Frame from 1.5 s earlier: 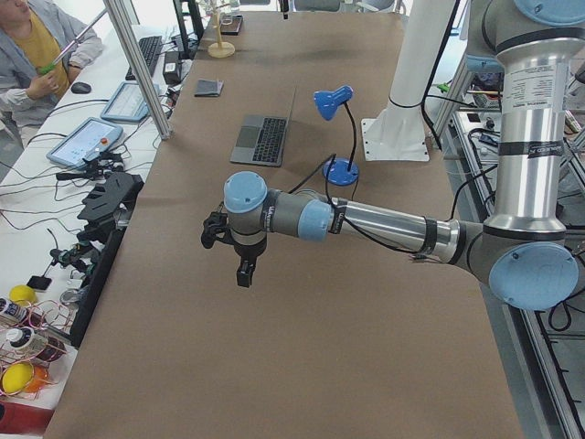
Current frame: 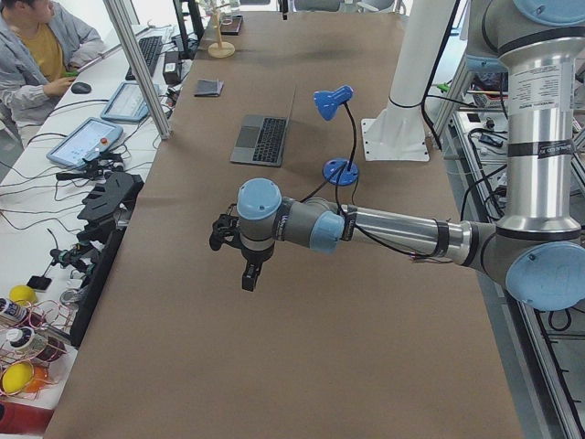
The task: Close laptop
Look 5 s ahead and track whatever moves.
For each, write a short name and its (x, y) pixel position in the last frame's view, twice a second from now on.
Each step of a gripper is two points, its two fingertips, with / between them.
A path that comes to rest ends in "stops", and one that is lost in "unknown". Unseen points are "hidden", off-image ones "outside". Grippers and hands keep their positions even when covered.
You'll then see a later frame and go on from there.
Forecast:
robot's left gripper: (251, 285)/(262, 256) (251, 284)/(262, 255) (253, 283)/(264, 254) (257, 258)/(265, 229) (274, 207)/(276, 183) (295, 162)/(295, 155) (312, 143)/(312, 143) (306, 134)/(306, 134) (293, 129)/(293, 129) (287, 131)/(287, 131) (271, 133)/(271, 133)
robot's right gripper: (283, 17)/(279, 10) (282, 17)/(278, 10) (283, 18)/(278, 11) (284, 22)/(280, 16) (296, 40)/(294, 35) (313, 63)/(313, 61) (317, 74)/(317, 74) (305, 83)/(305, 83) (293, 84)/(293, 84) (279, 83)/(279, 83) (265, 92)/(265, 92)

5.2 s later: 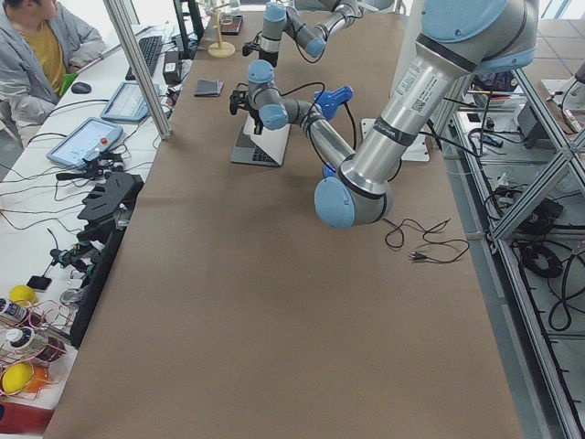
robot's left gripper: (259, 133)/(259, 133) (240, 140)/(240, 140) (233, 146)/(233, 146) (231, 151)/(231, 151) (230, 149)/(230, 149) (219, 175)/(226, 159) (226, 261)/(240, 238) (231, 312)/(243, 283) (231, 321)/(243, 289) (232, 313)/(244, 281) (234, 314)/(246, 283)
robot's right gripper: (261, 94)/(261, 94) (249, 99)/(249, 99) (239, 110)/(239, 110) (241, 114)/(241, 114) (237, 108)/(237, 108) (236, 69)/(239, 66) (258, 37)/(258, 31) (271, 20)/(269, 13) (269, 12)/(267, 4) stops

